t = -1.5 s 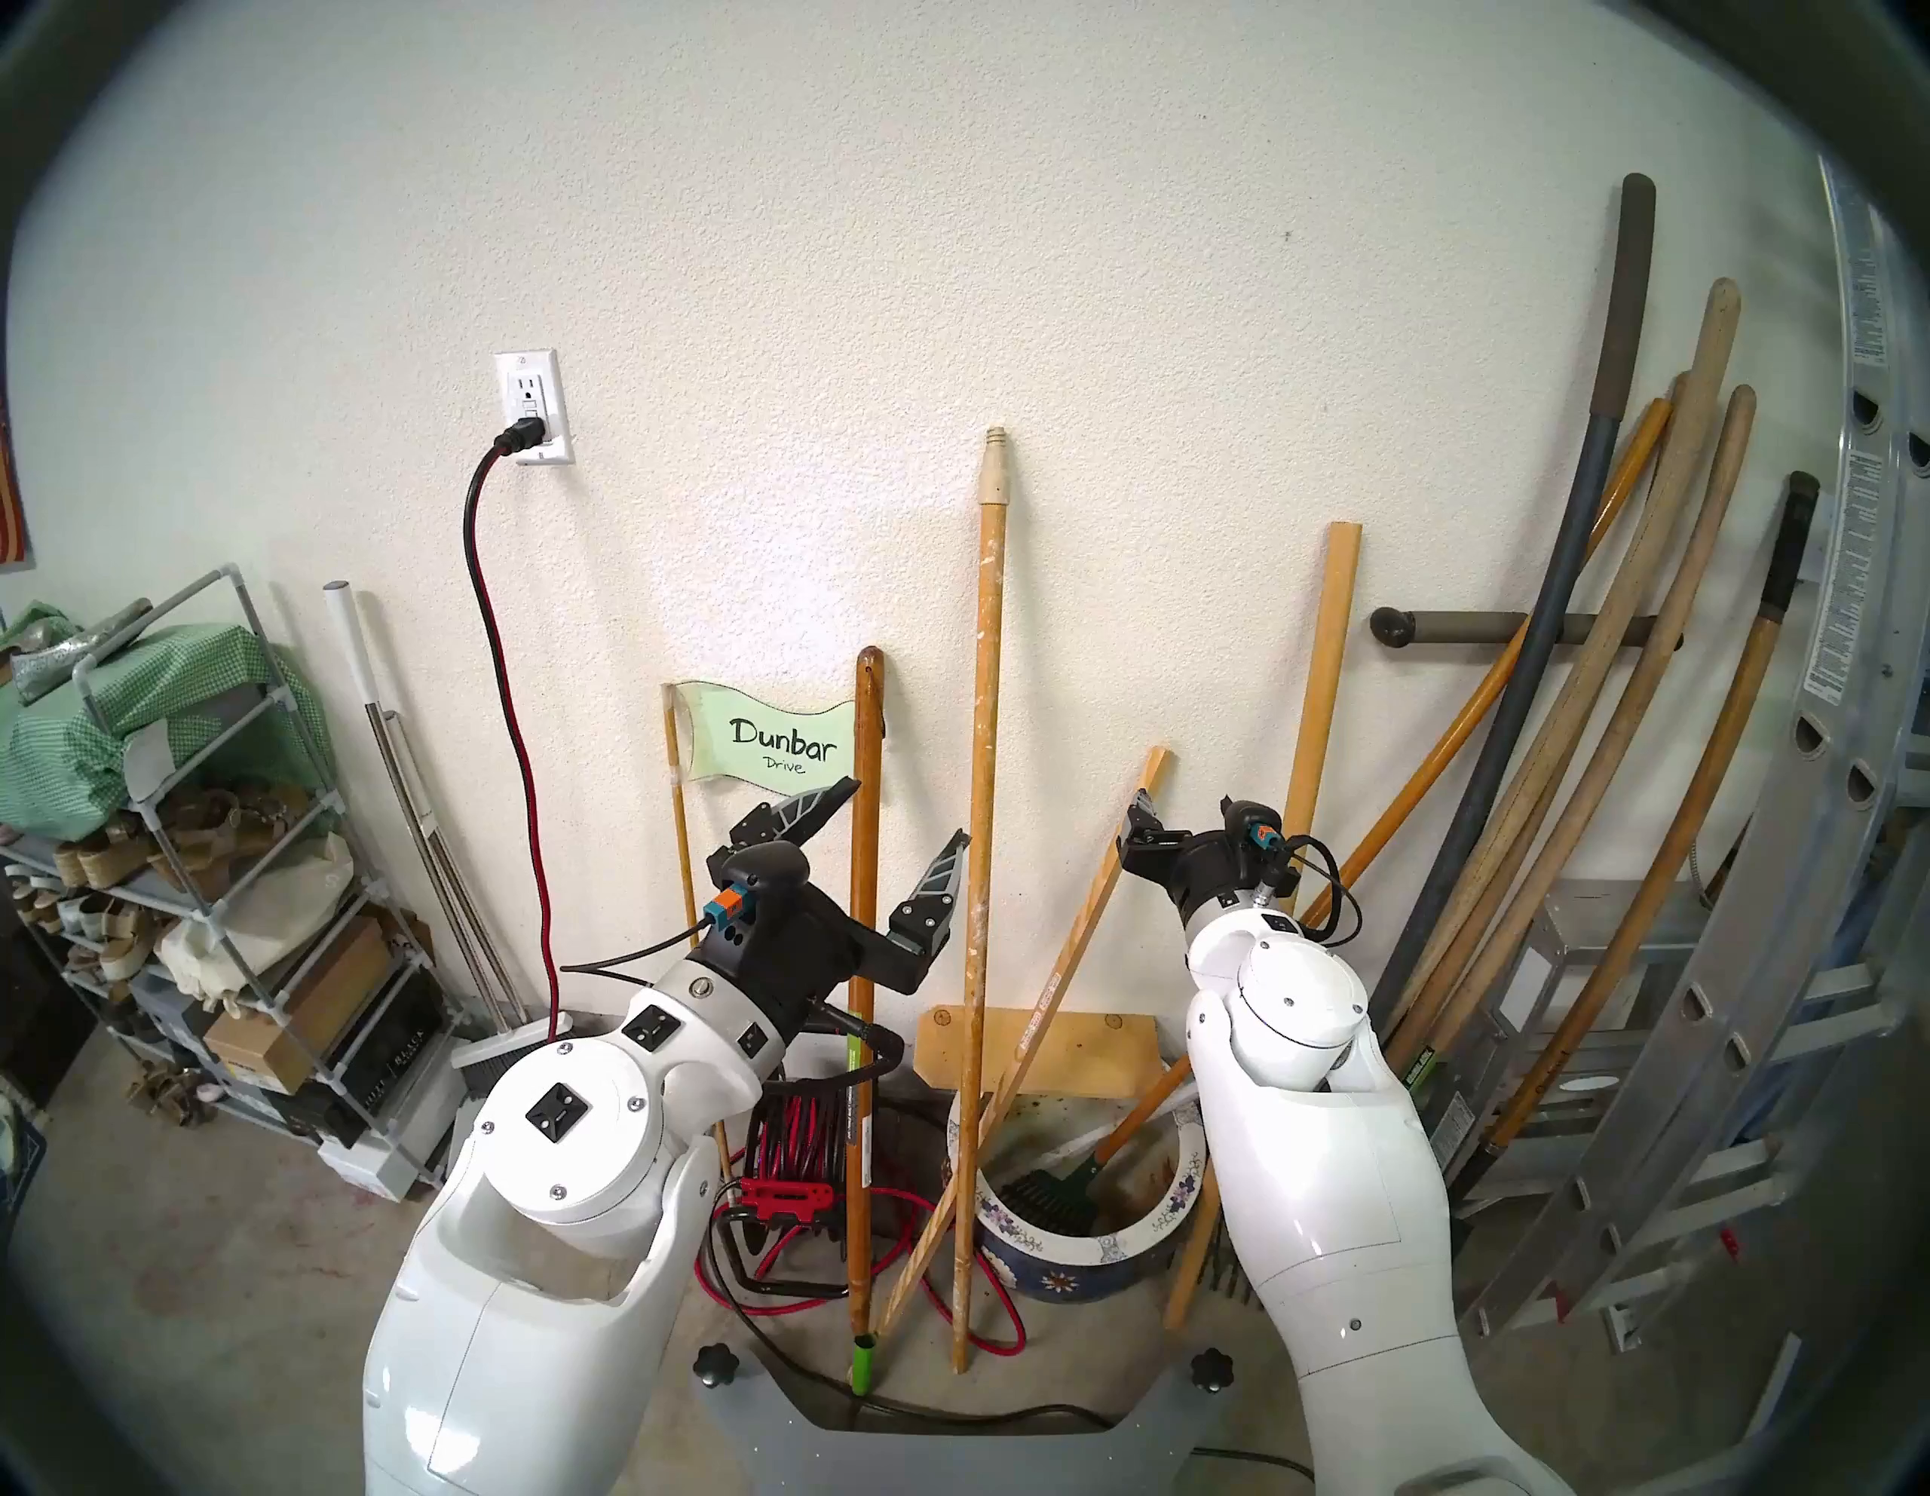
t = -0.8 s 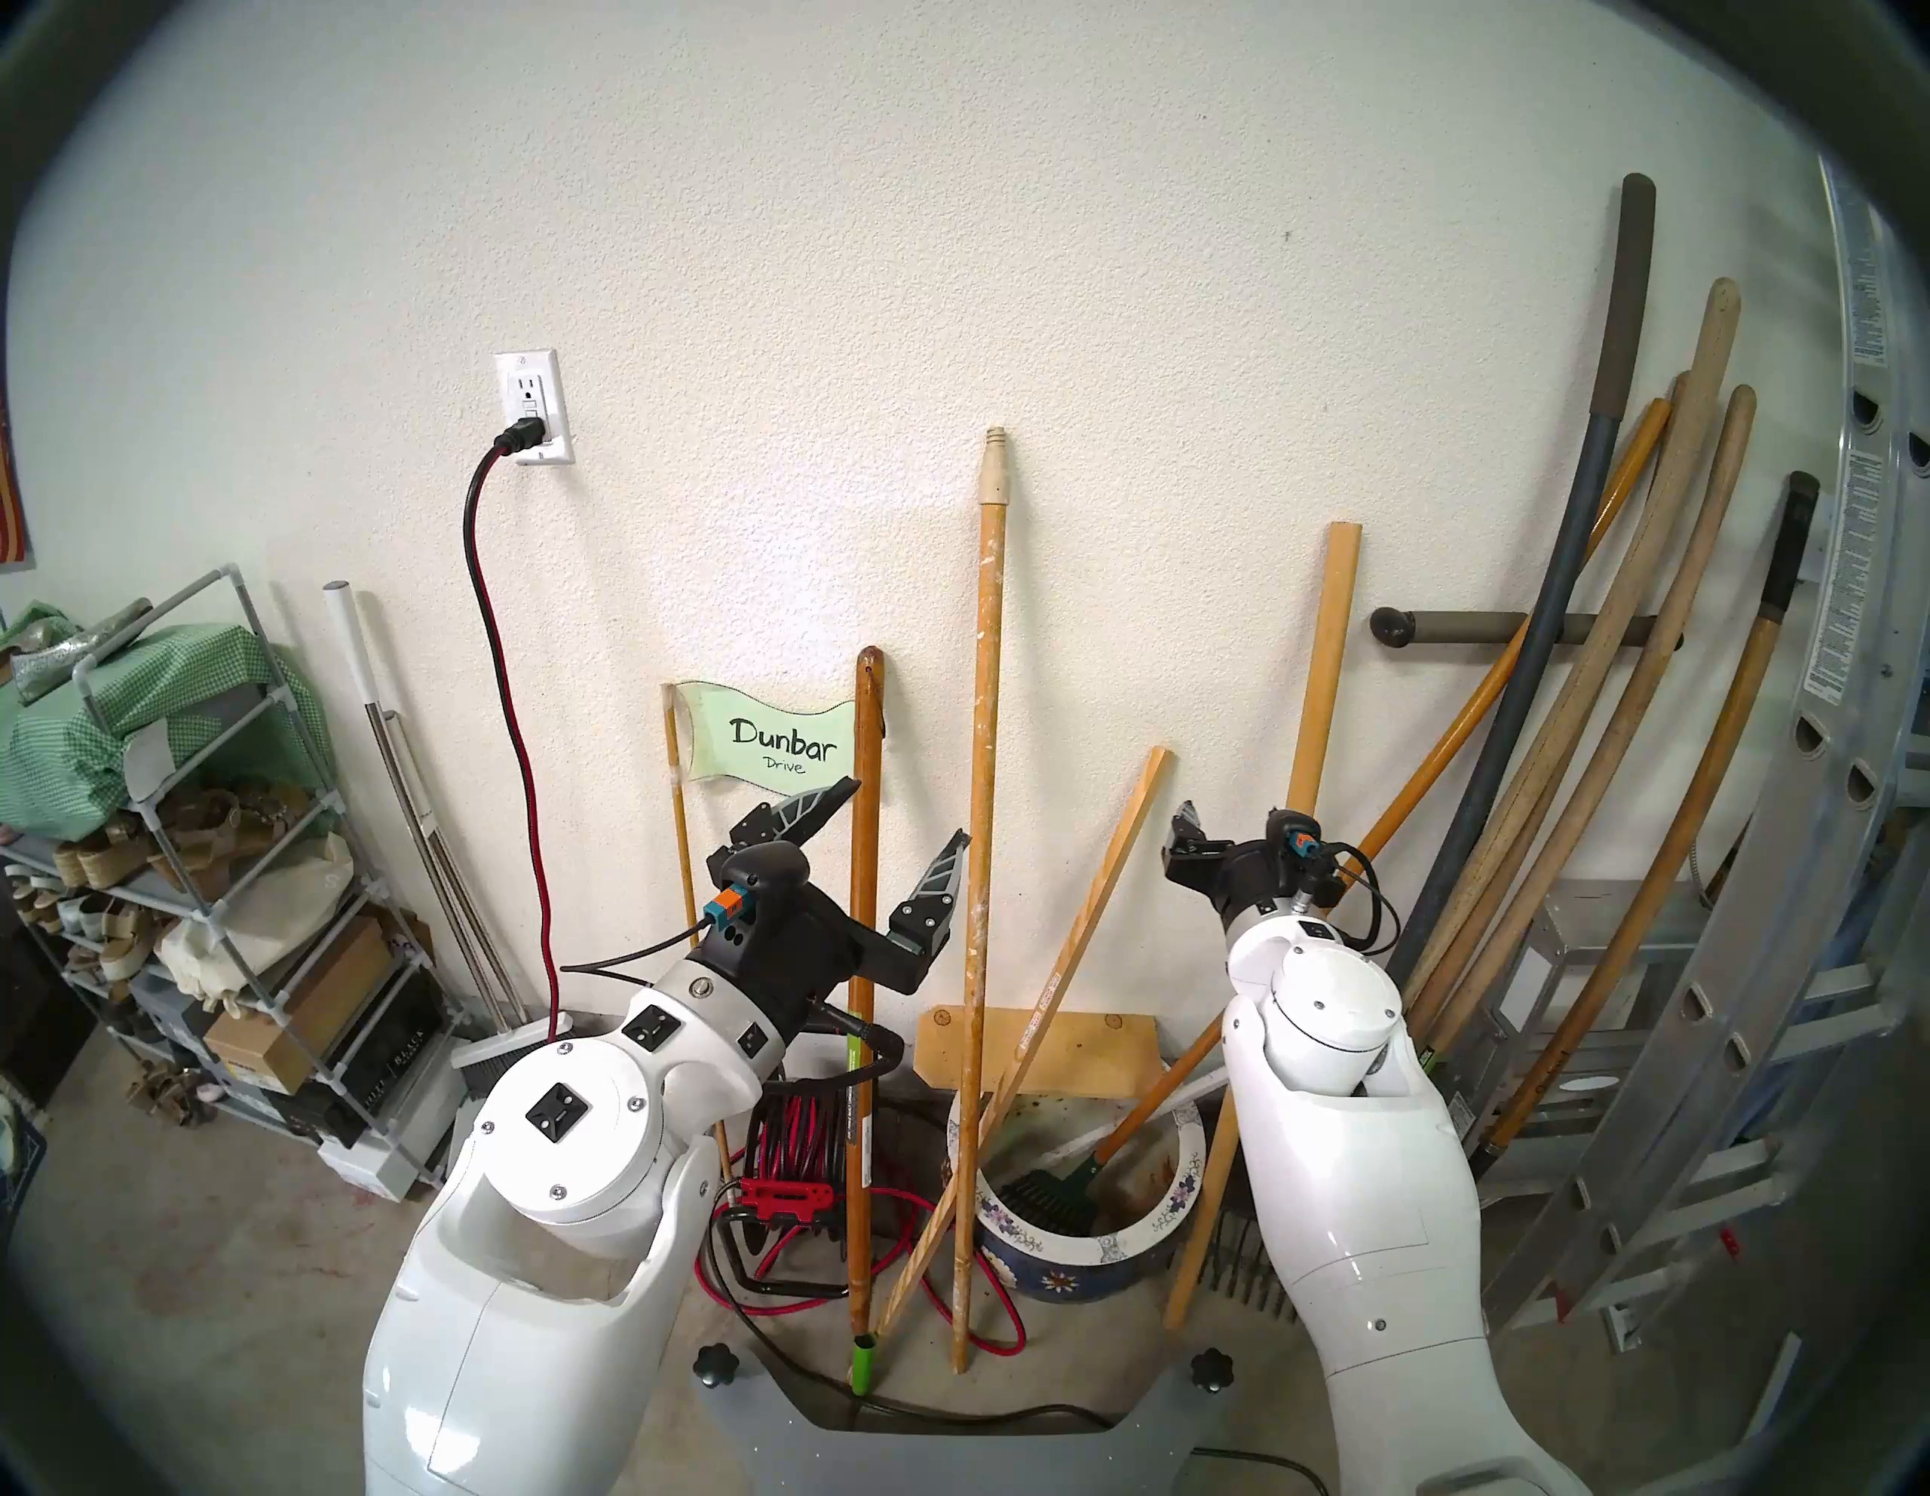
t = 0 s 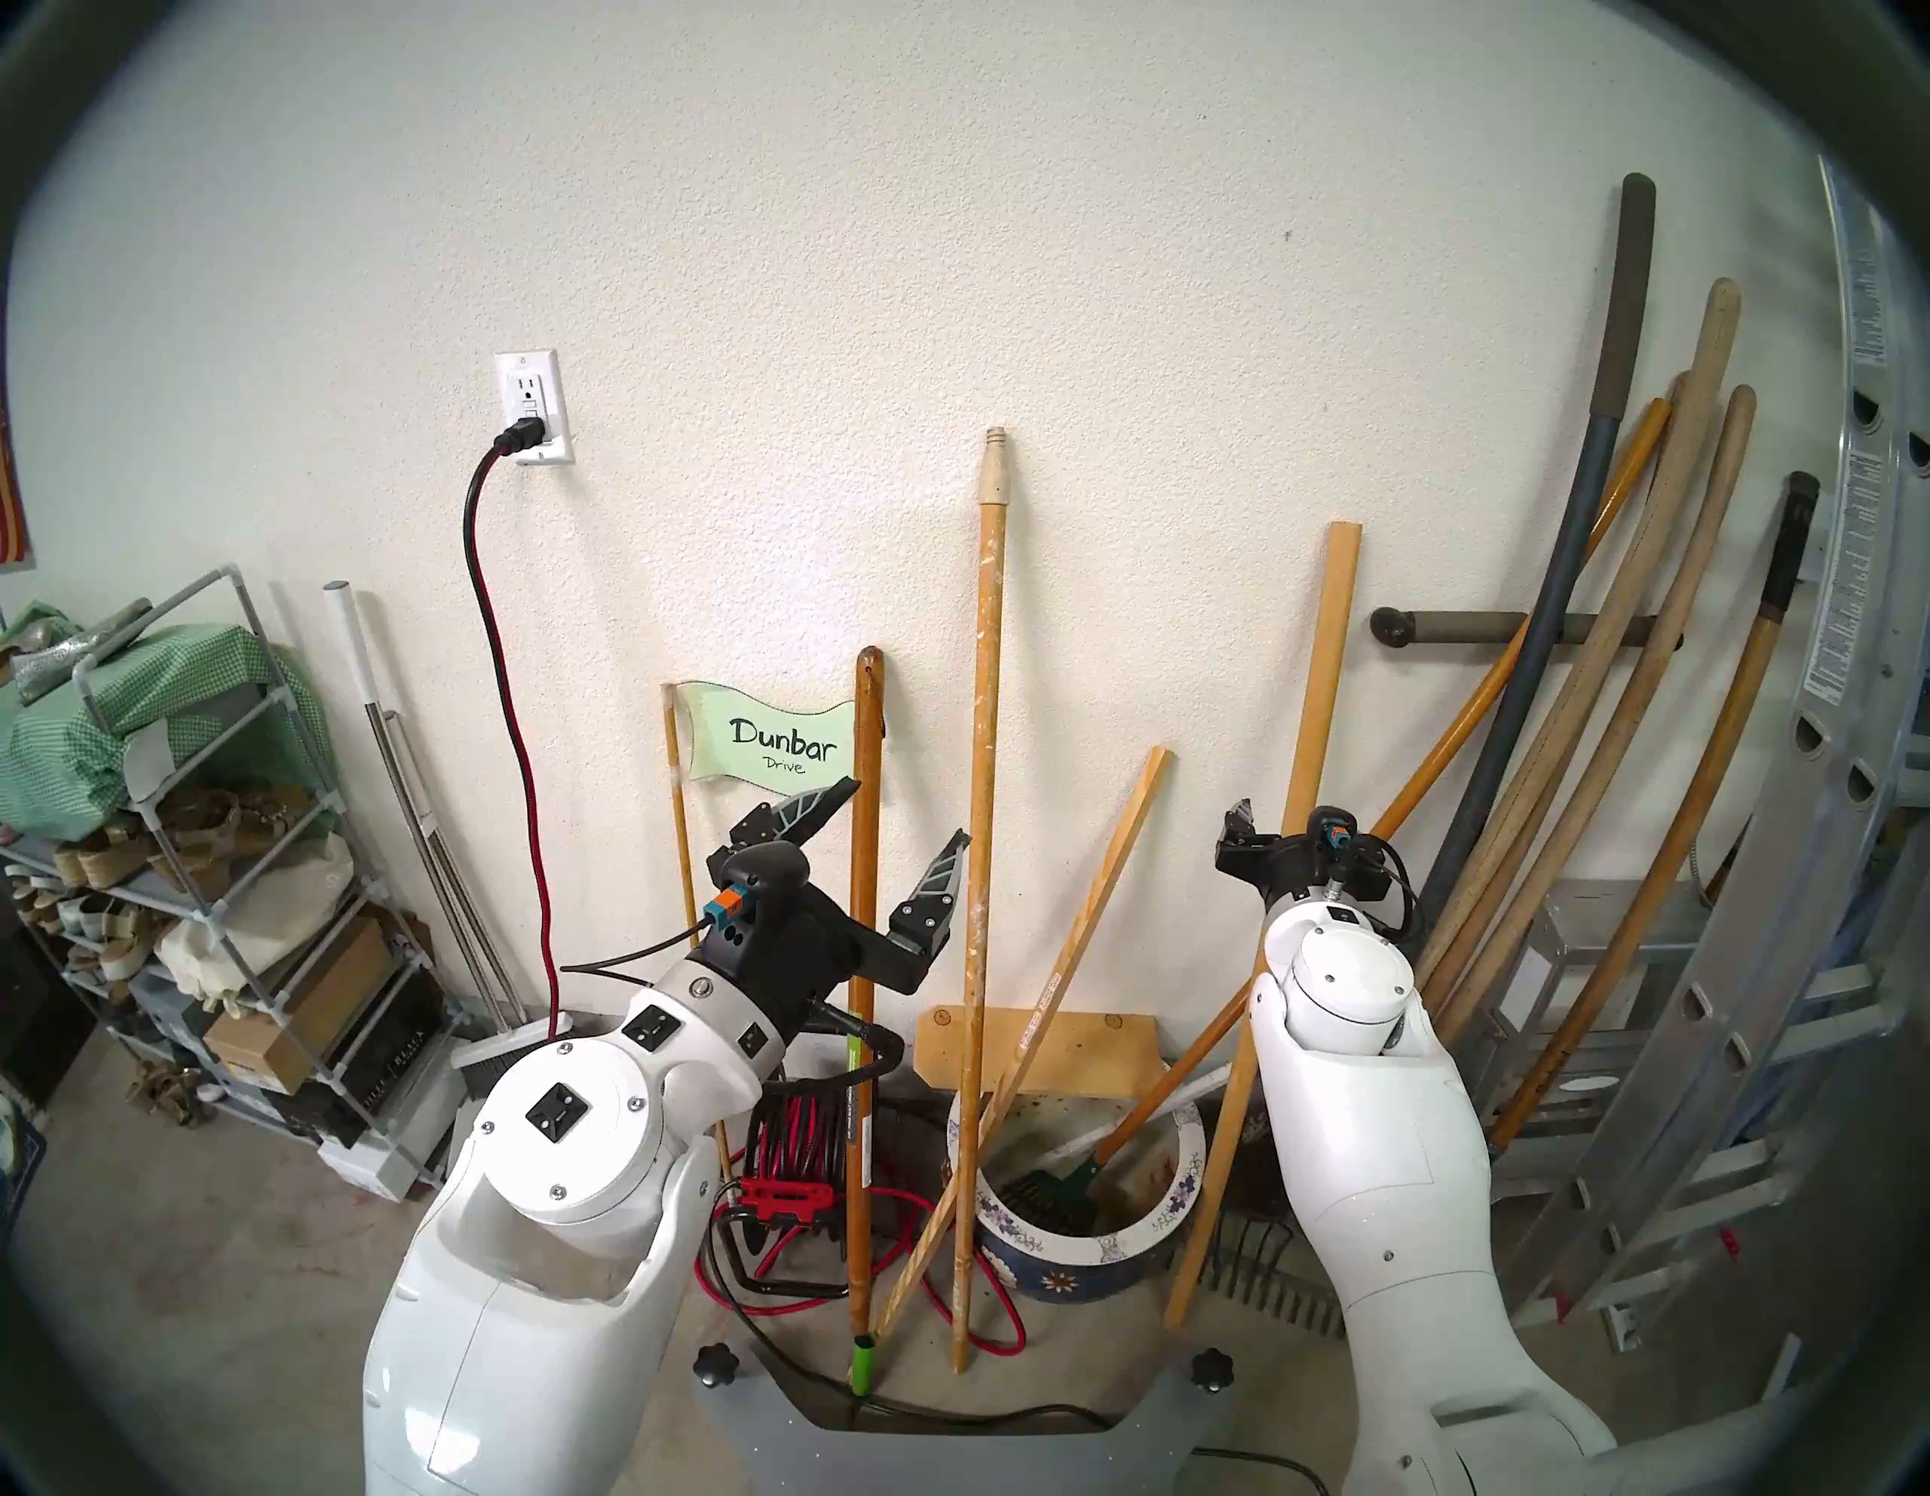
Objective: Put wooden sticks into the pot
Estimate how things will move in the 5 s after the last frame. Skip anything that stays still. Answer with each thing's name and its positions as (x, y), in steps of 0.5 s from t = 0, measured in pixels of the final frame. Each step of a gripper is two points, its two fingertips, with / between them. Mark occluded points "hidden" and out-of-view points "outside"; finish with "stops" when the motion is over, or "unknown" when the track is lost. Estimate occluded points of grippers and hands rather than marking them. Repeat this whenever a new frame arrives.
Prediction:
thick plain wooden stick: (1276, 902) (1276, 902) (1276, 902) (1276, 902) (1276, 902) (1266, 902) (1283, 850) (1299, 799) (1326, 737) (1357, 667) (1379, 609)
robot's right gripper: (1323, 815)/(1244, 800) (1328, 812)/(1252, 797) (1323, 810)/(1250, 793) (1319, 805)/(1247, 791) (1323, 806)/(1260, 795) (1292, 797)/(1275, 793) (1273, 775)/(1256, 771) (1309, 720)/(1292, 714) (1351, 646)/(1335, 638) (1387, 566)/(1369, 557) (1413, 510)/(1395, 501)

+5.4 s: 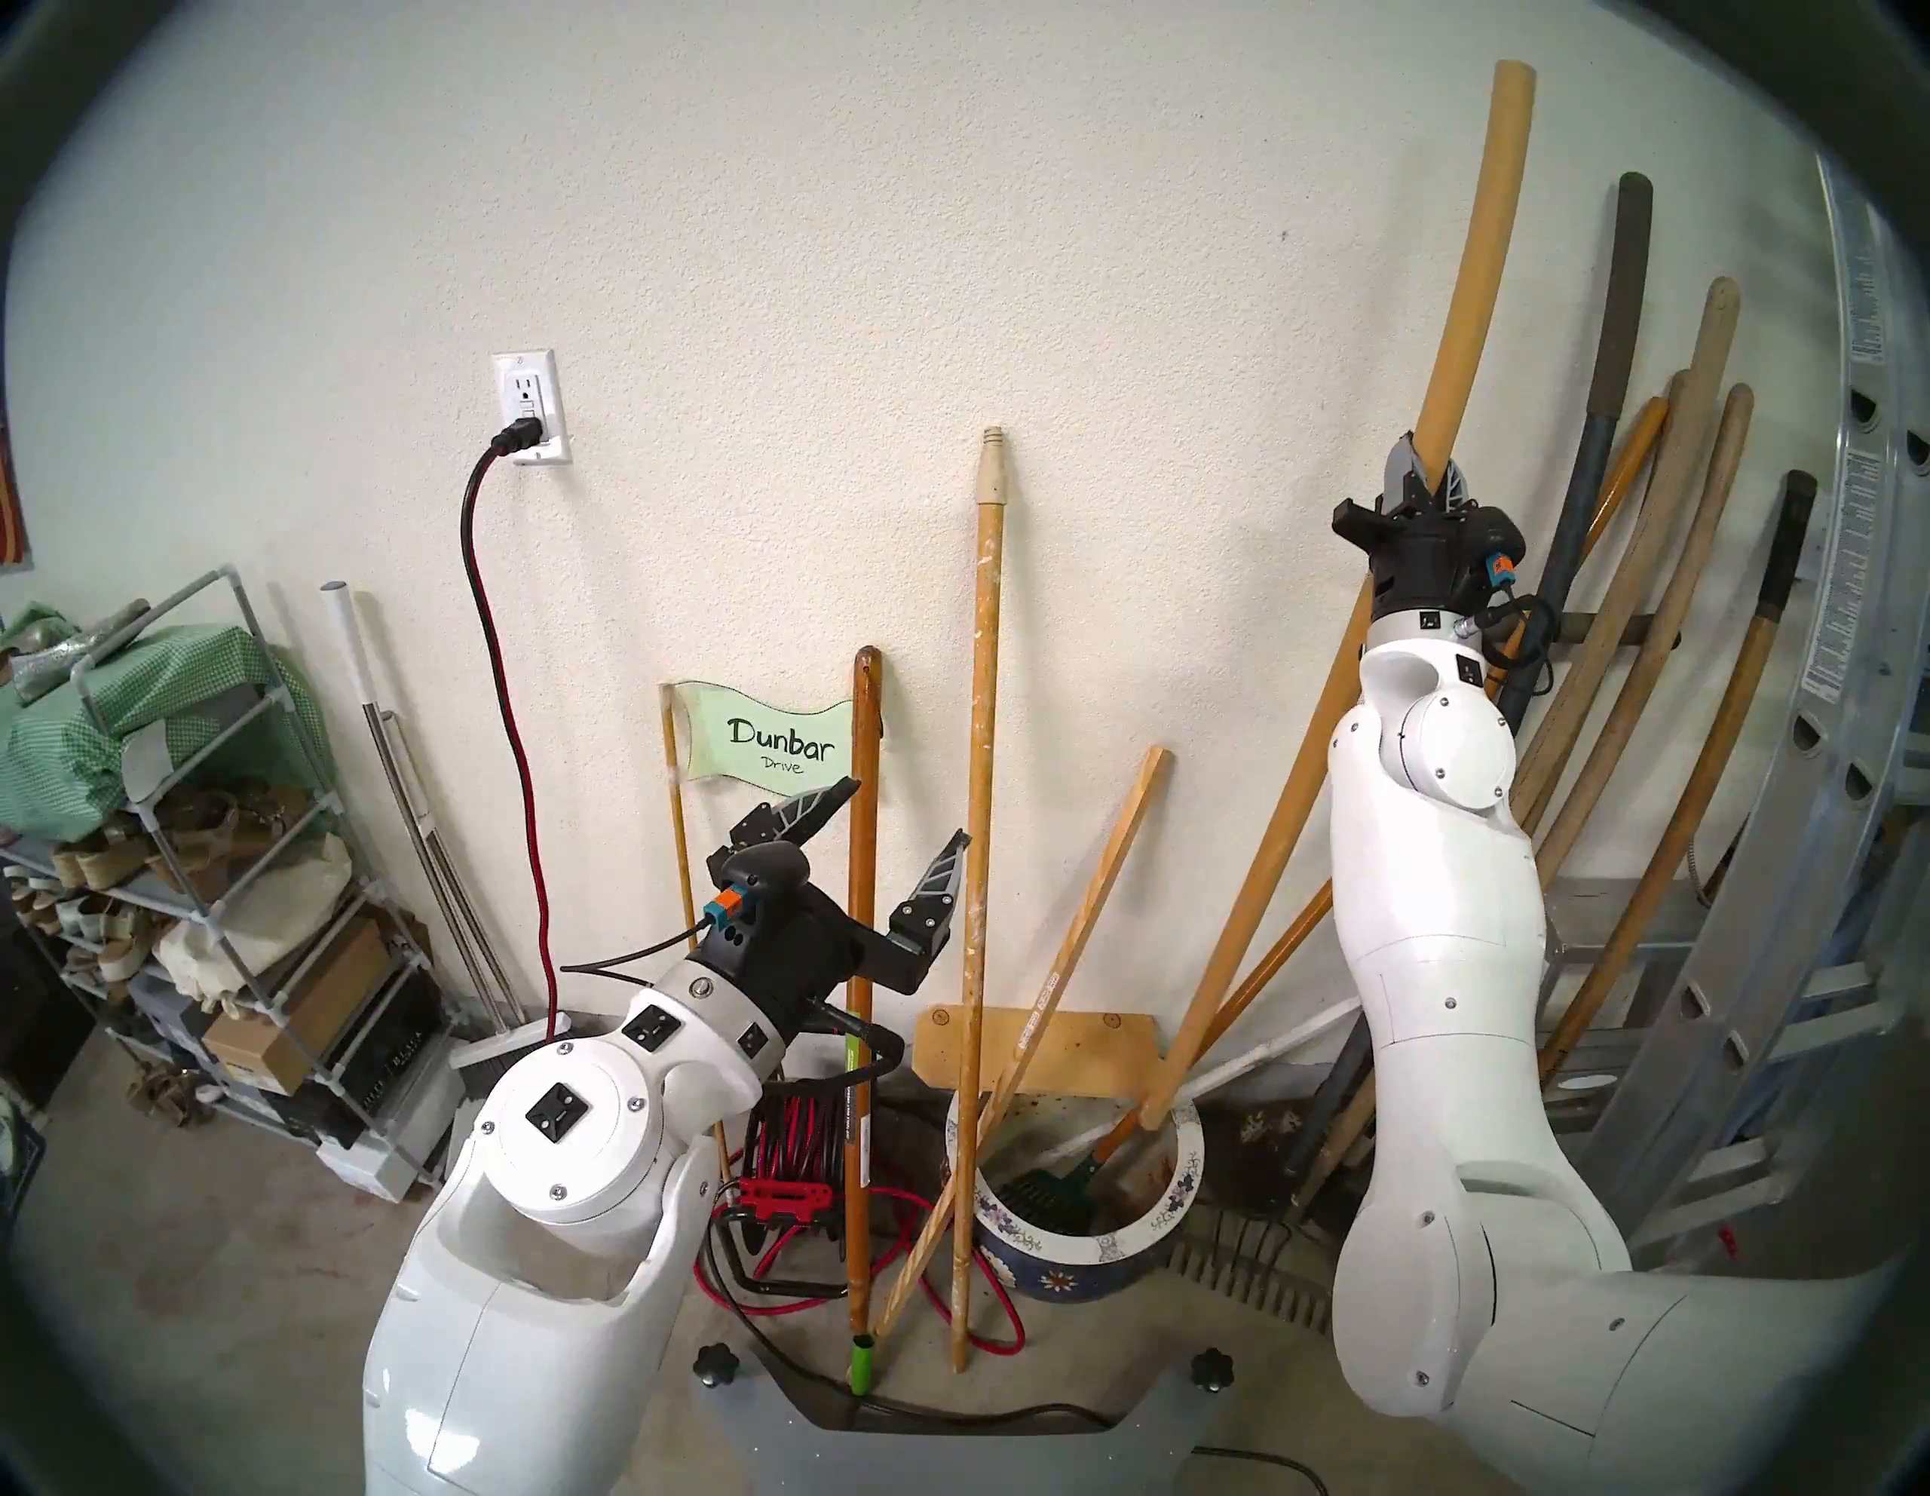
thick plain wooden stick: (1384, 573) (1426, 495) (1378, 579) (1360, 633) (1384, 654) (1379, 645) (1374, 636) (1369, 627) (1358, 648) (1365, 653) (1336, 741)
robot's right gripper: (1442, 436)/(1422, 427) (1484, 395)/(1464, 386) (1434, 436)/(1415, 428) (1388, 511)/(1370, 504) (1400, 561)/(1384, 552) (1390, 562)/(1375, 551) (1383, 543)/(1368, 531) (1394, 518)/(1380, 507) (1402, 525)/(1387, 516) (1388, 561)/(1372, 553) (1366, 647)/(1350, 641)

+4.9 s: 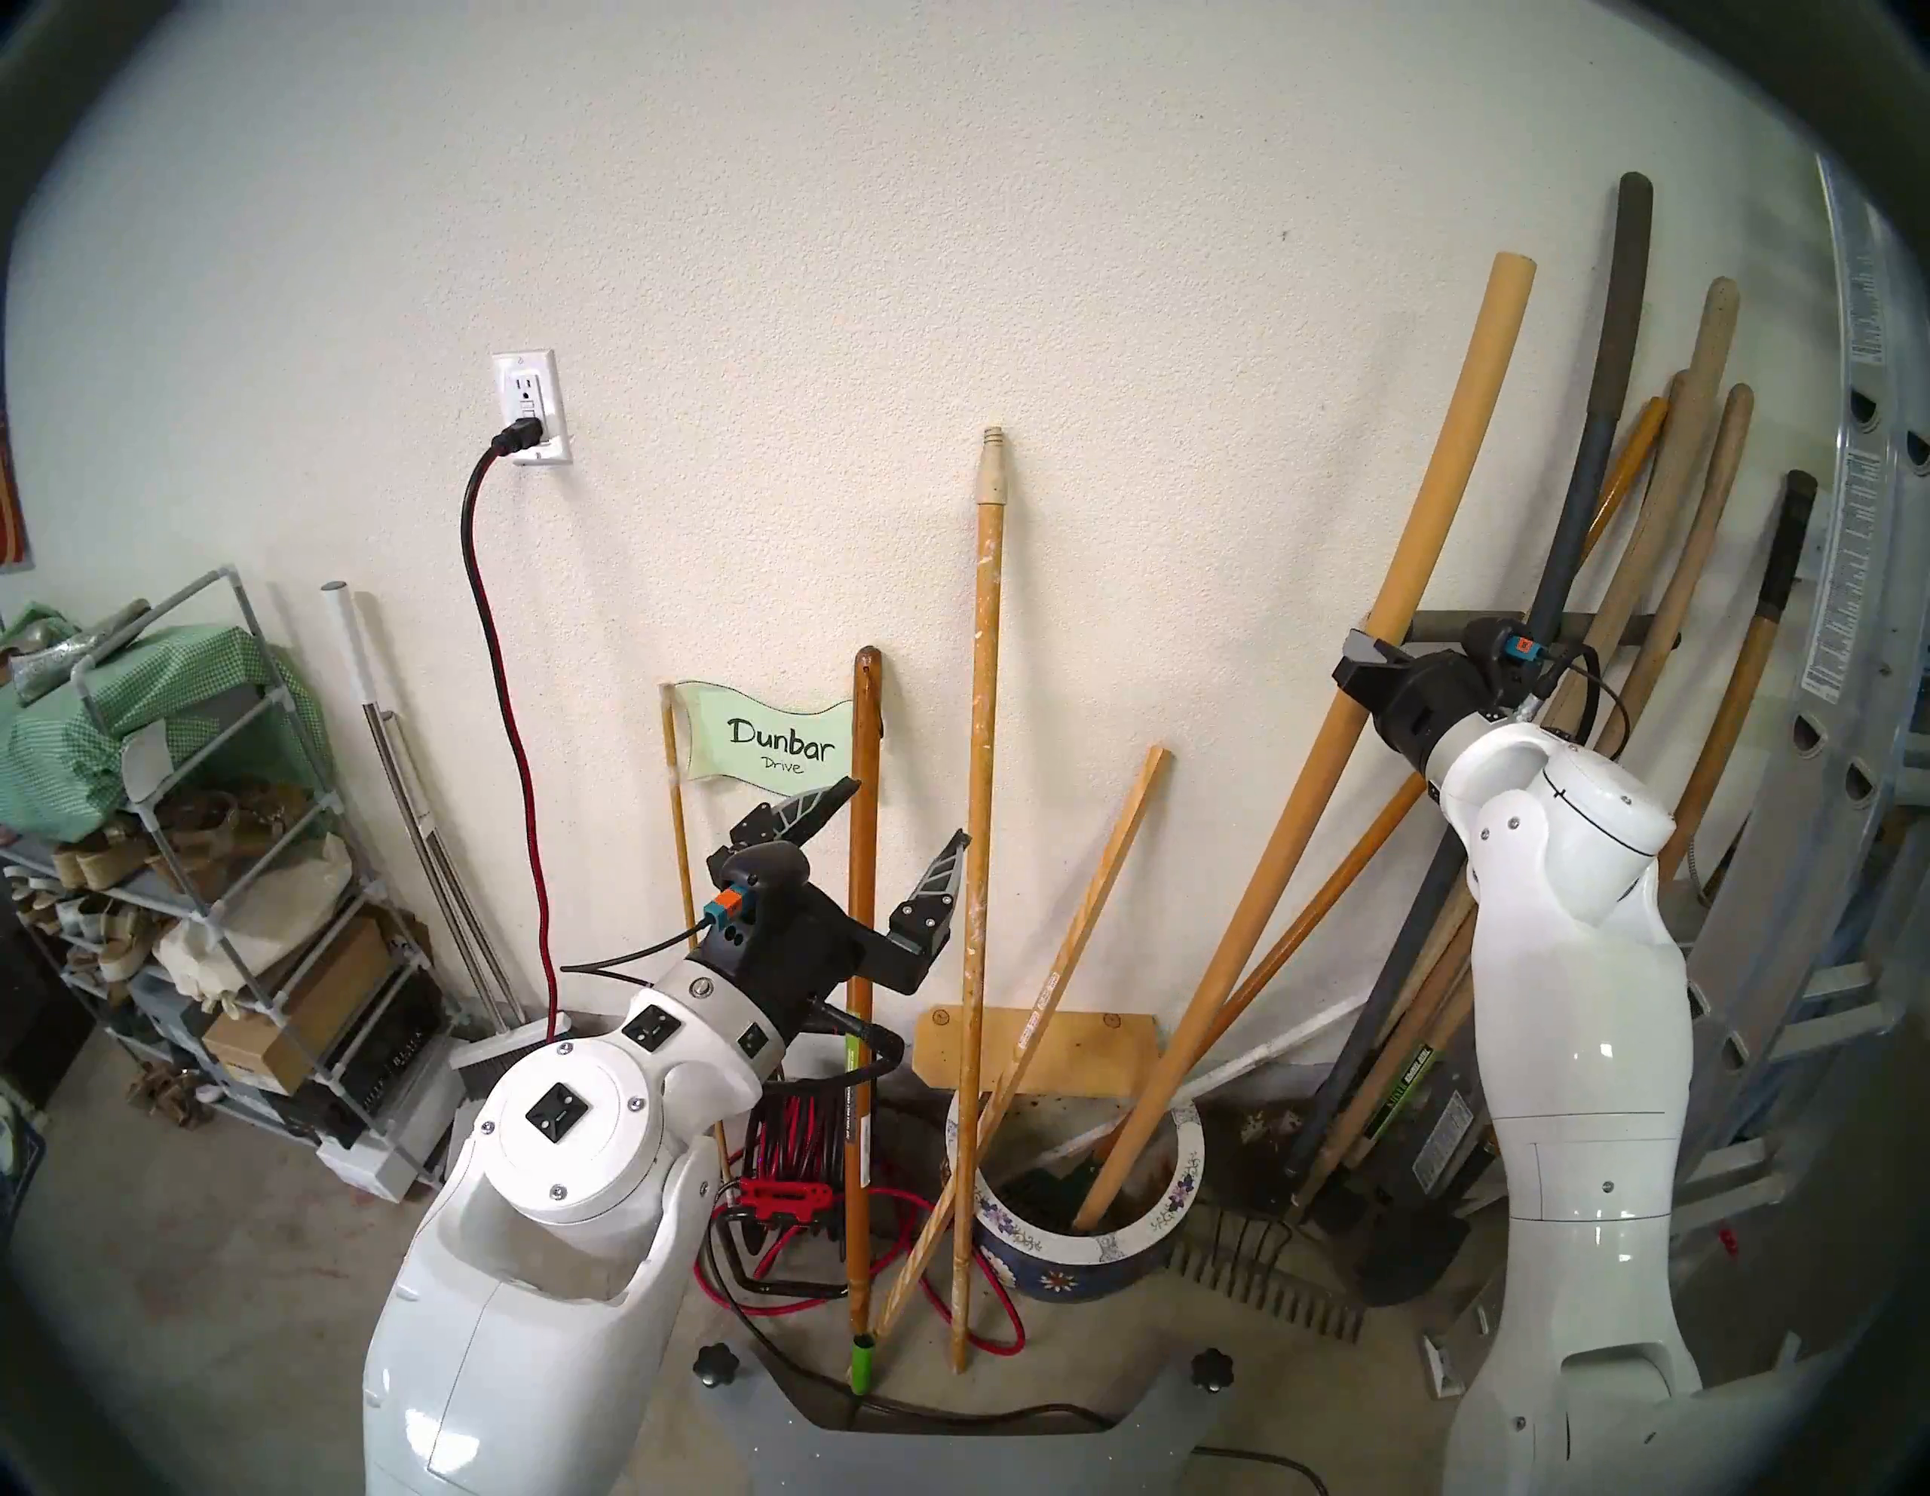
thick plain wooden stick: (1339, 733) (1322, 773) (1297, 809) (1239, 826) (1218, 832) (1206, 835) stops
robot's right gripper: (1366, 638)/(1350, 632) (1359, 709)/(1343, 704) (1317, 741)/(1301, 737) (1263, 756)/(1248, 752) (1222, 746)/(1207, 744) (1215, 756)/(1200, 754) (1207, 751)/(1192, 750) (1213, 749)/(1183, 747) (1245, 718)/(1177, 713) (1287, 687)/(1217, 678) (1299, 681)/(1227, 674)

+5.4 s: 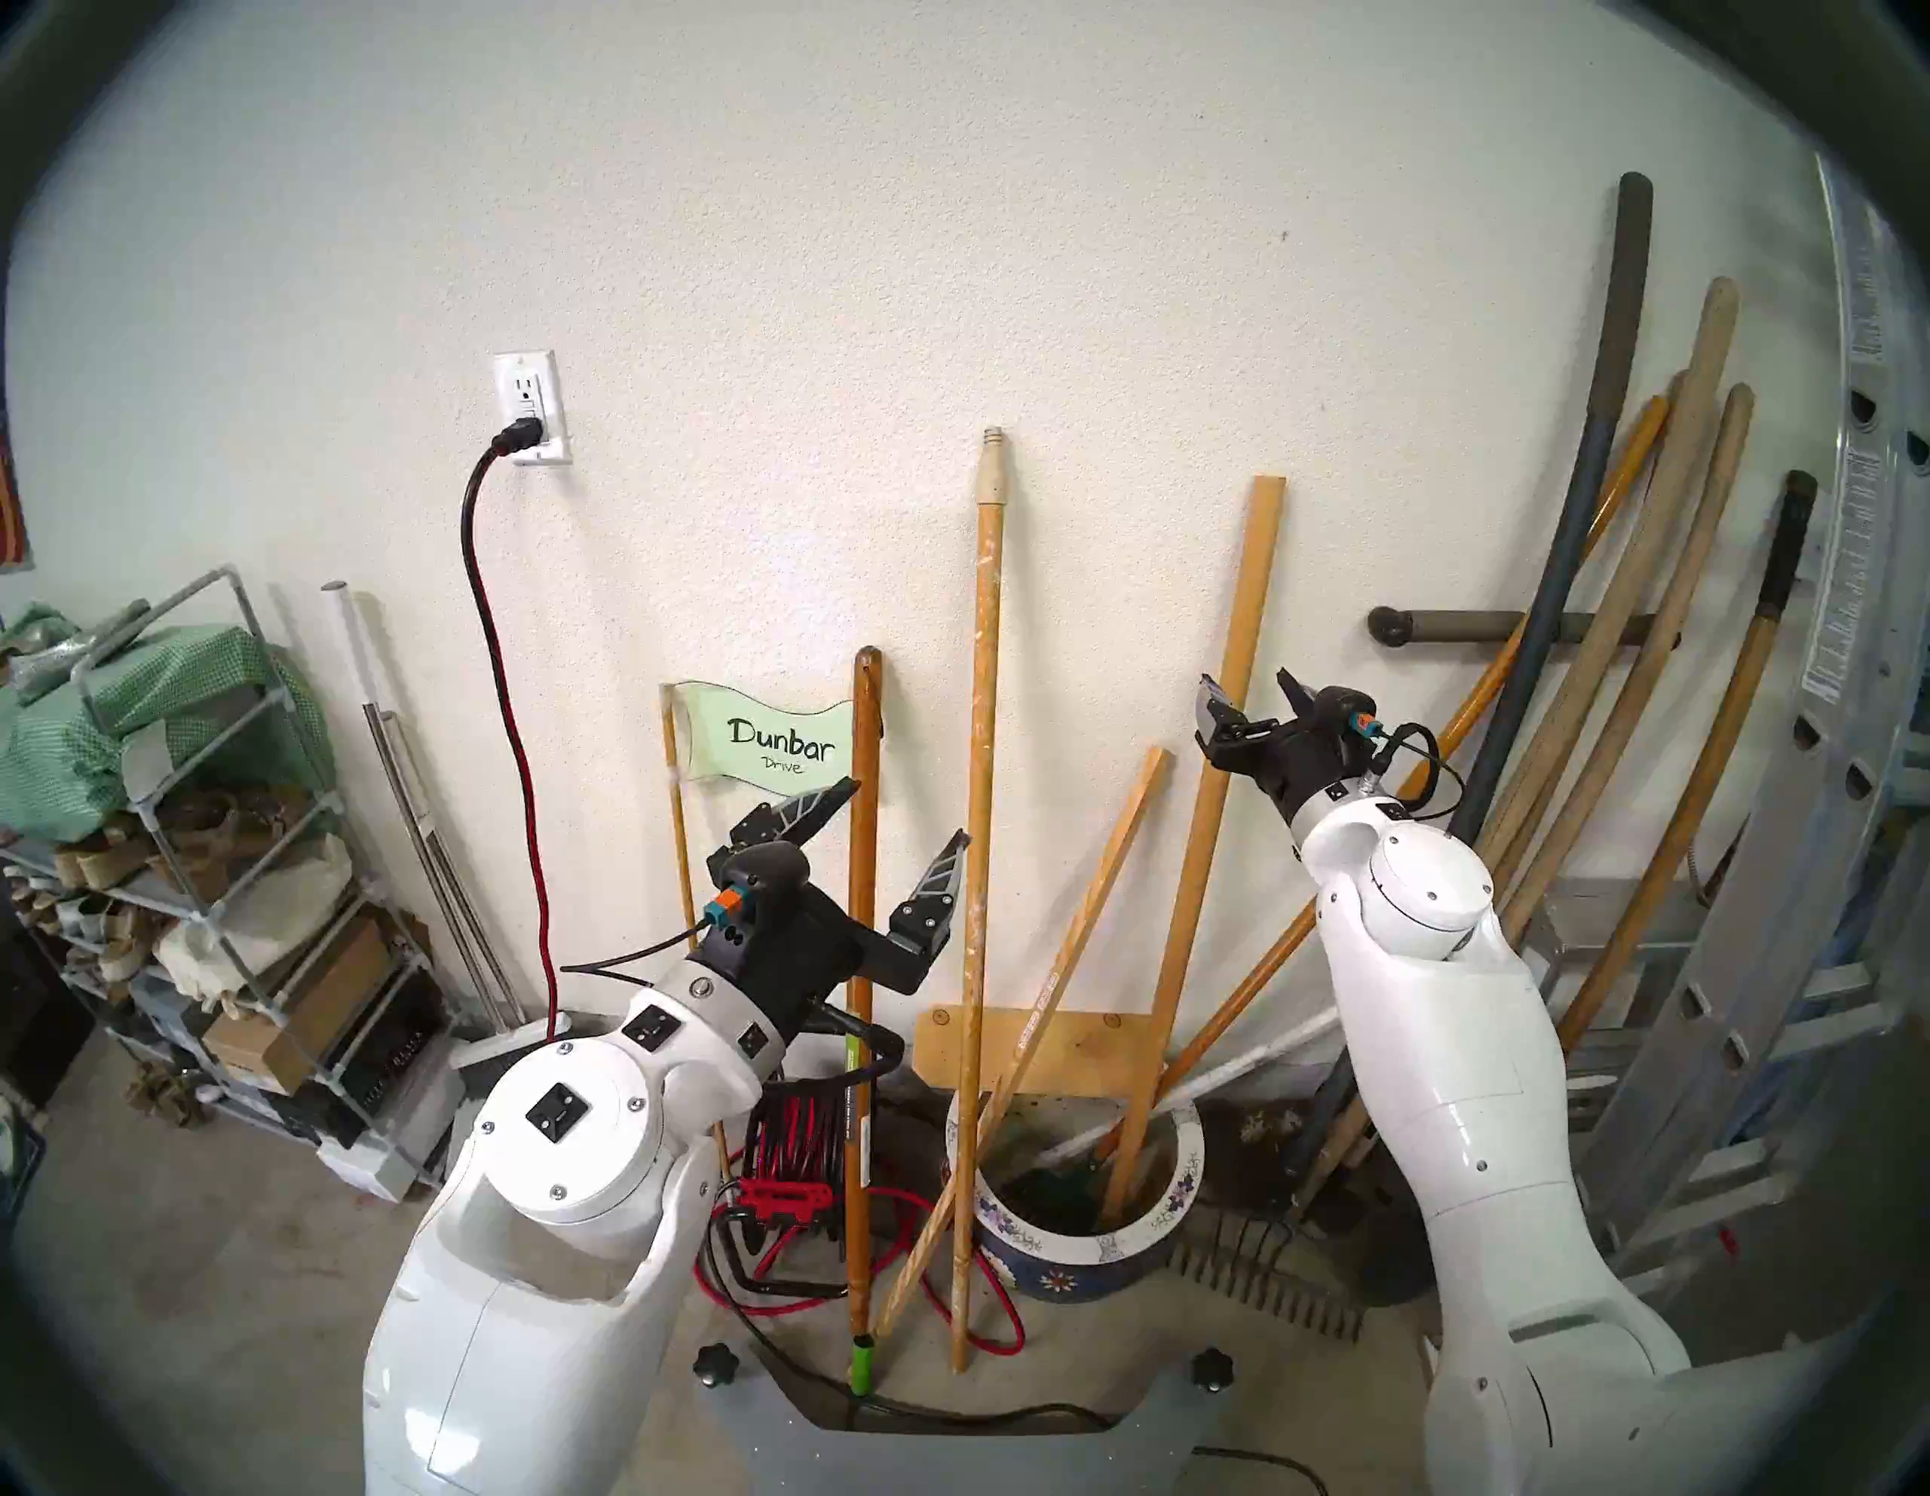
robot's right gripper: (1280, 677)/(1207, 675) (1258, 701)/(1185, 704) (1284, 719)/(1211, 717) (1304, 753)/(1227, 744) (1301, 766)/(1223, 757) (1300, 765)/(1223, 755) (1254, 772)/(1181, 765) (1152, 780)/(1081, 781) (1103, 789)/(1034, 796) (1069, 801)/(1002, 813) (1047, 806)/(979, 817)

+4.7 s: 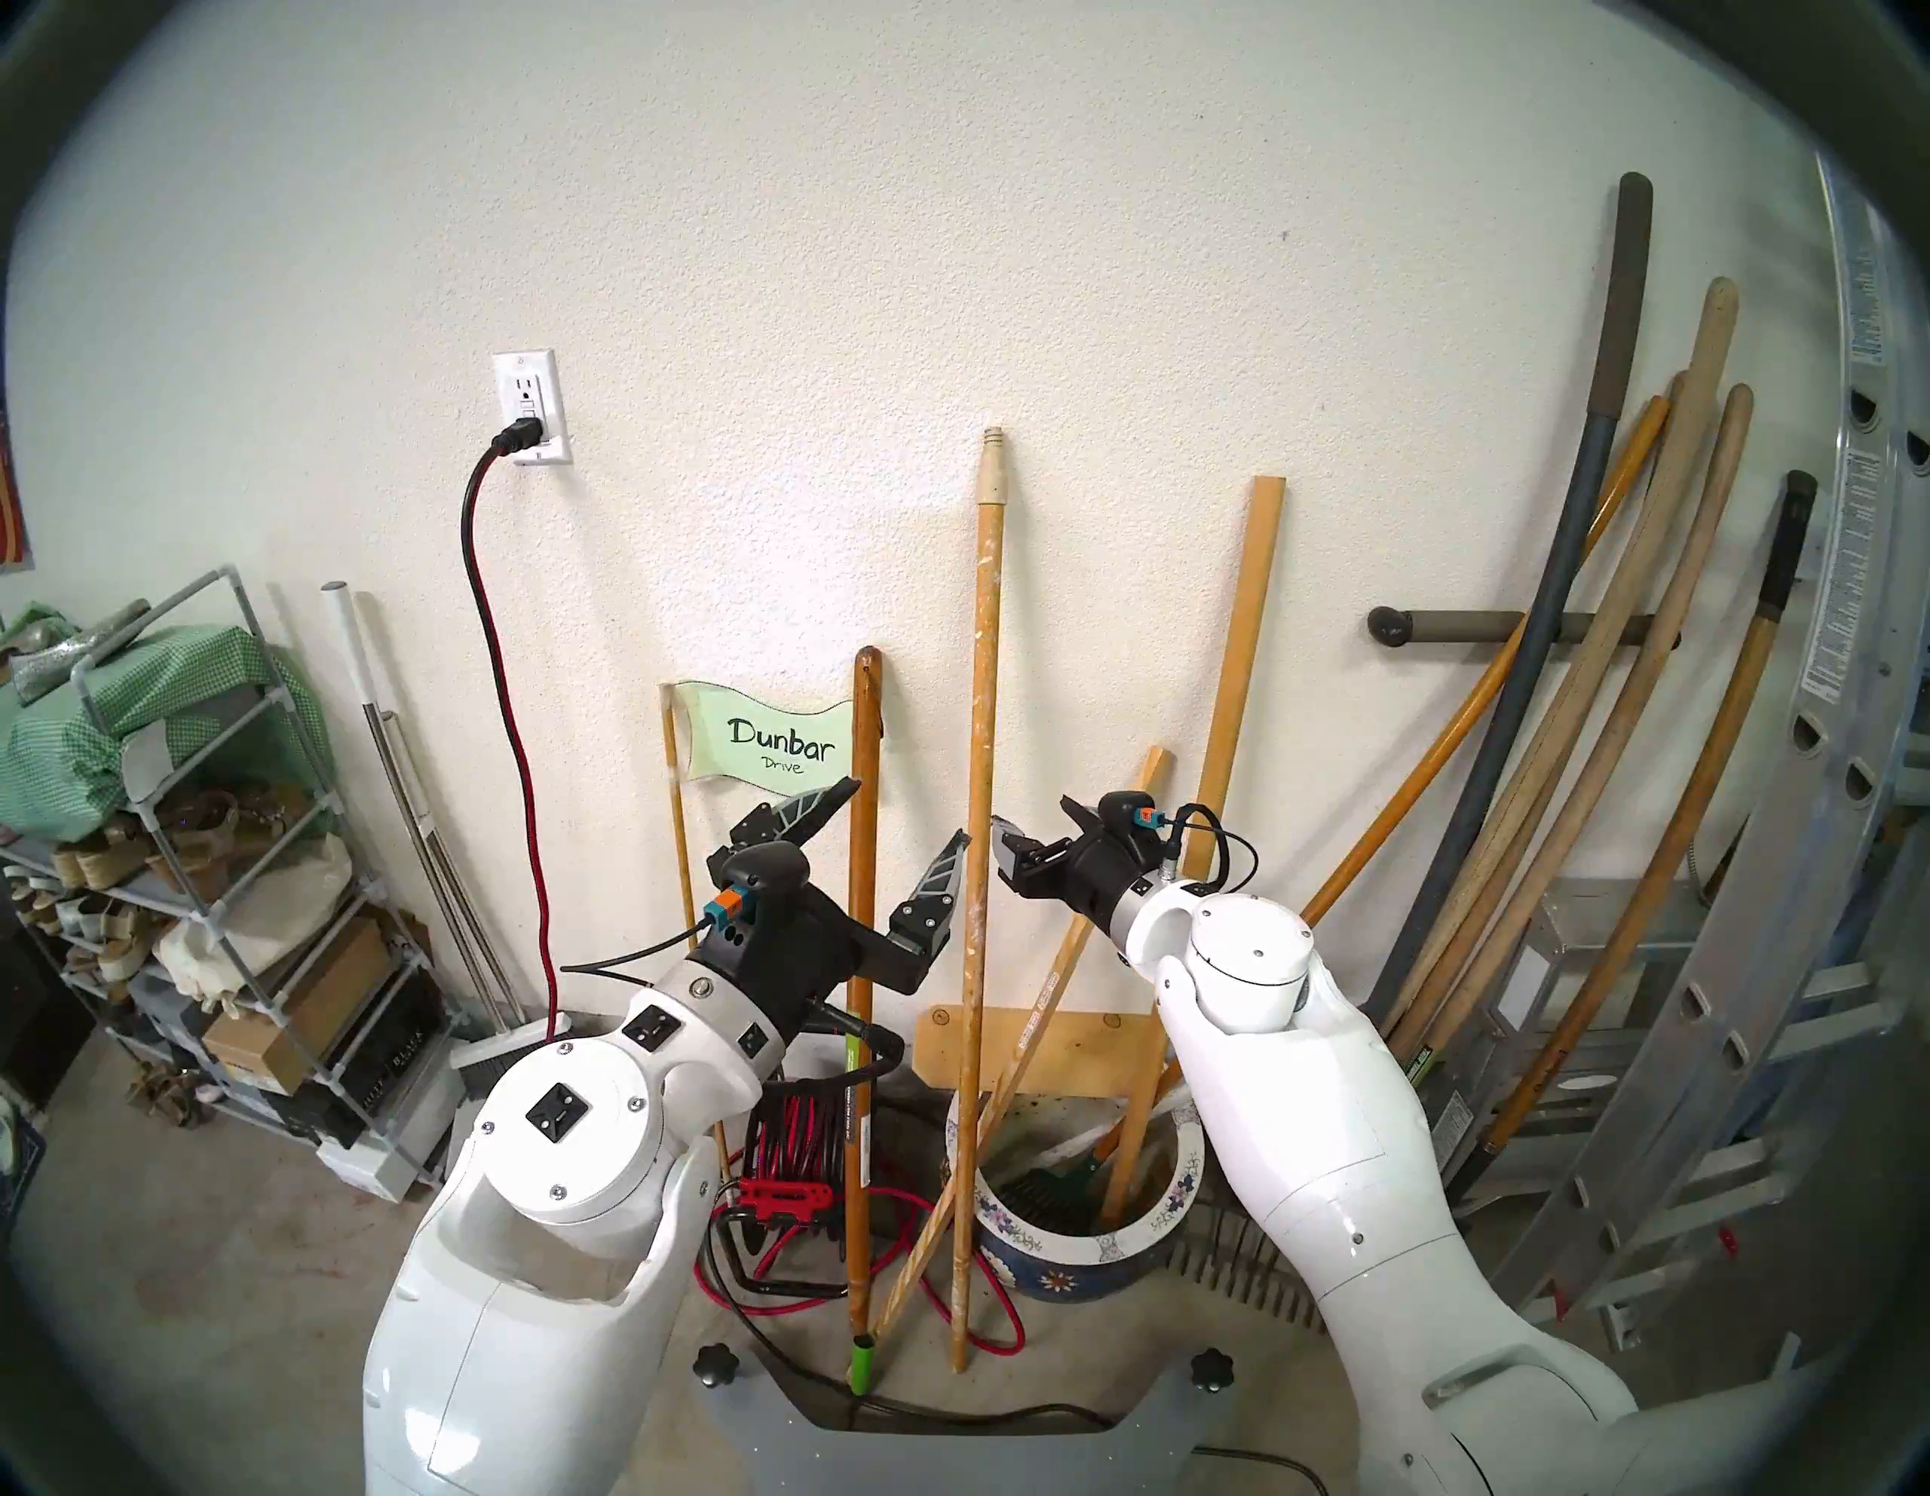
paint-flecked wooden pole with threaded tip: (977, 887) (977, 887) (977, 887) (978, 887) (980, 876) (998, 843) (1027, 795) (1056, 742) (1093, 680) (1155, 607) (1202, 565)
robot's right gripper: (1059, 805)/(991, 817) (1042, 806)/(974, 816) (1024, 816)/(958, 823) (1012, 820)/(945, 826) (978, 821)/(965, 822) (1003, 778)/(991, 778) (1026, 745)/(1015, 745) (1053, 703)/(1042, 705) (1089, 653)/(1078, 655) (1153, 582)/(1143, 584) (1190, 559)/(1181, 560)

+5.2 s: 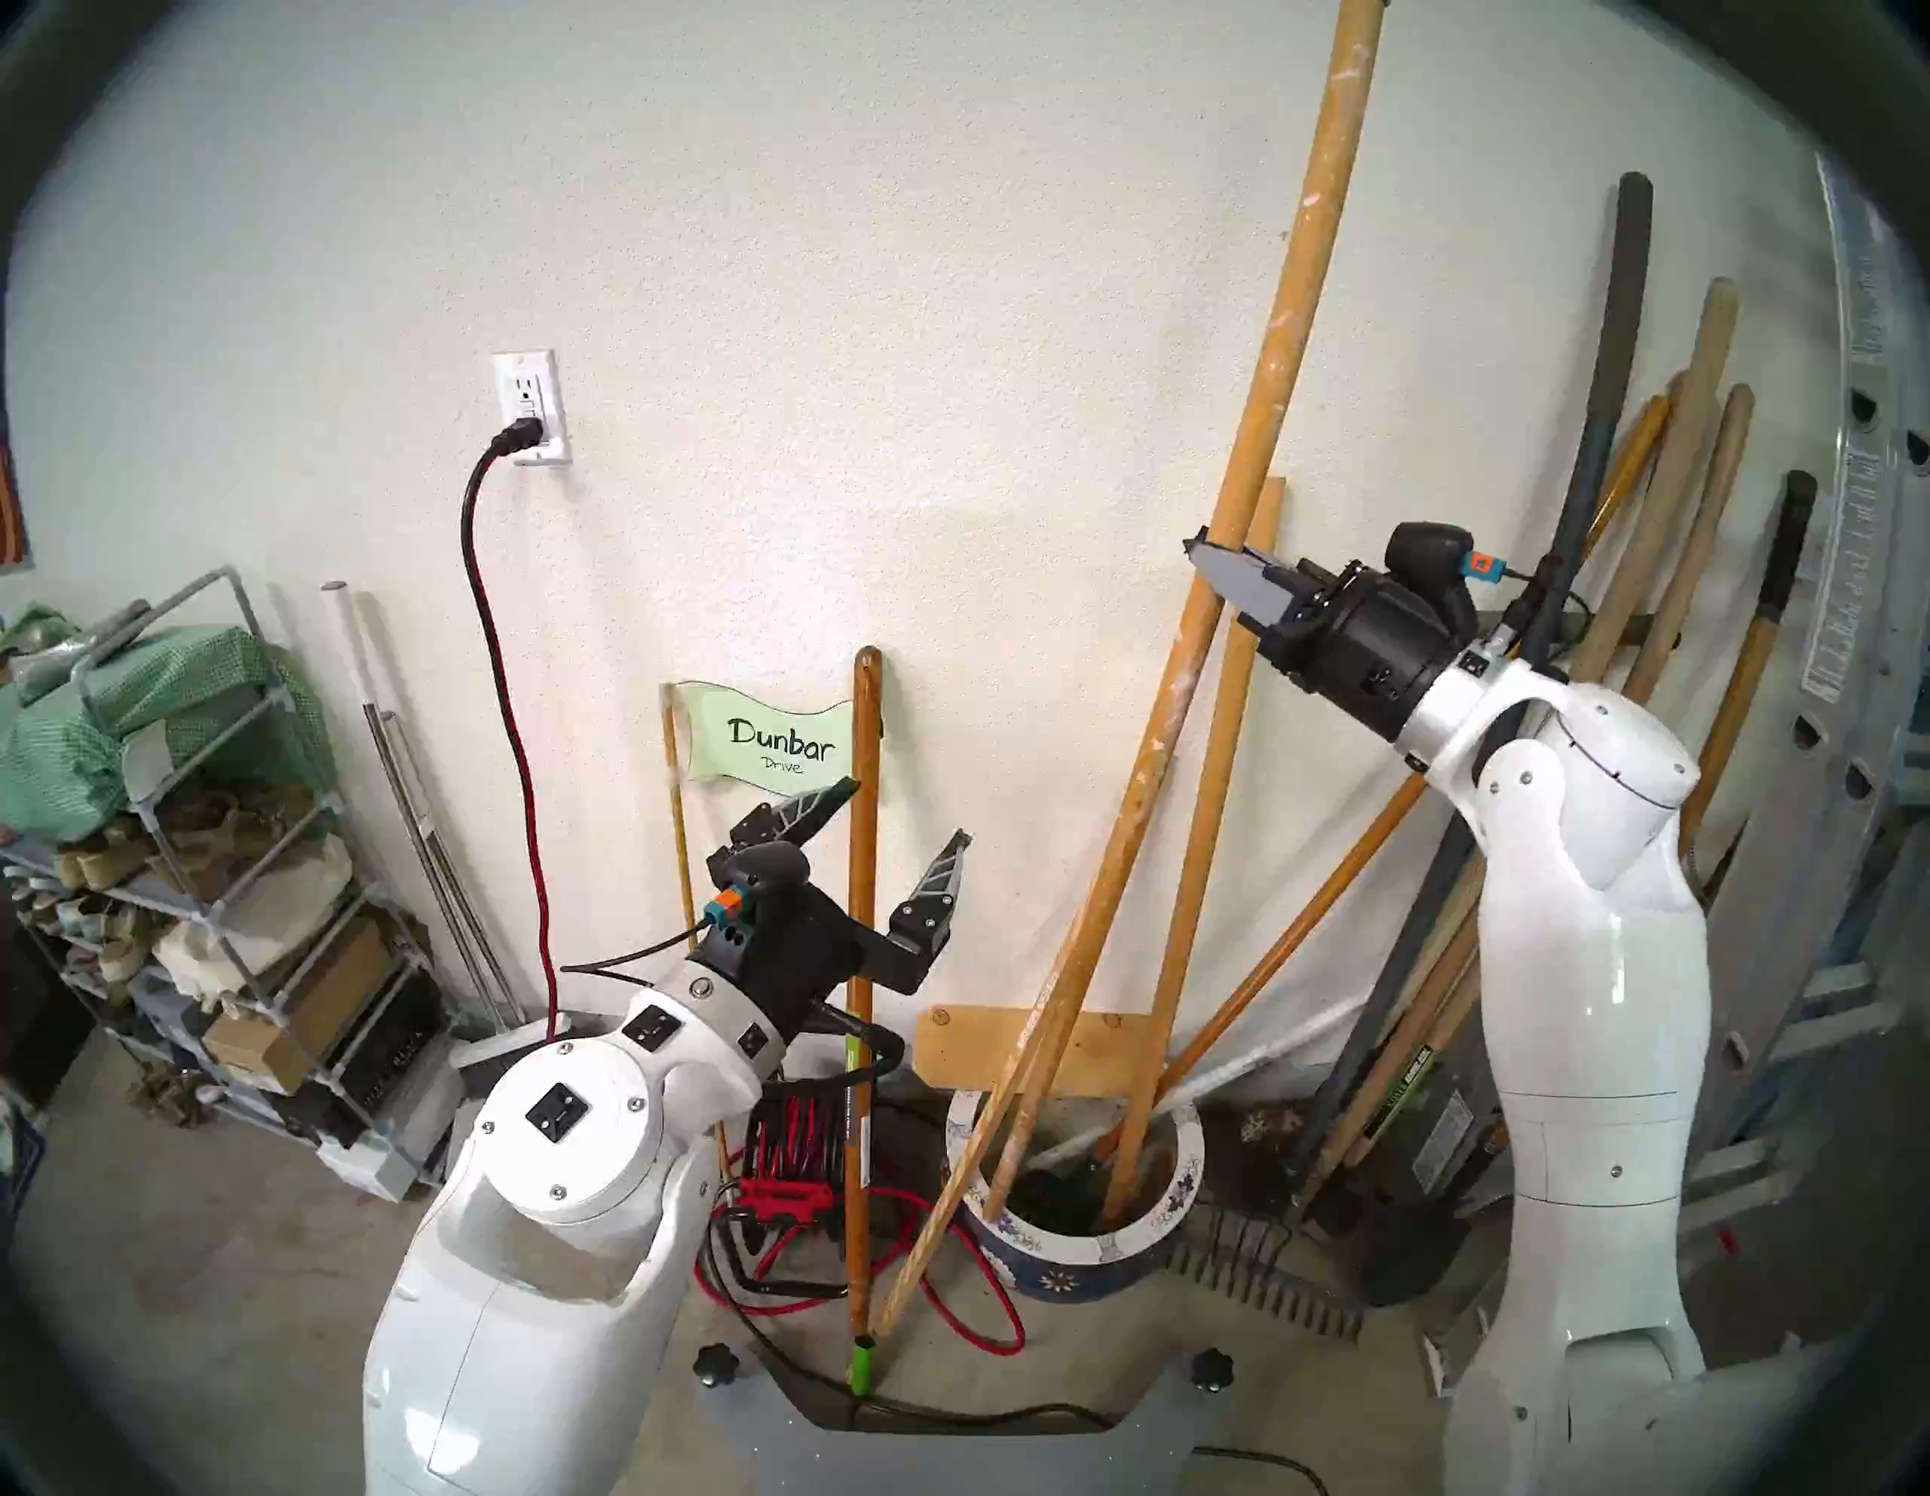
paint-flecked wooden pole with threaded tip: (1221, 549) (1279, 540) (1291, 546) (1304, 522) (1310, 526) (1319, 533) (1311, 577) (1298, 620) (1285, 656) (1270, 683) (1260, 715)
robot's right gripper: (1209, 538)/(1200, 539) (1270, 514)/(1259, 513) (1287, 512)/(1275, 509) (1300, 507)/(1289, 505) (1308, 497)/(1296, 496) (1314, 509)/(1302, 509) (1302, 579)/(1290, 579) (1288, 619)/(1276, 620) (1277, 652)/(1265, 652) (1256, 702)/(1245, 701) (1246, 734)/(1235, 734)

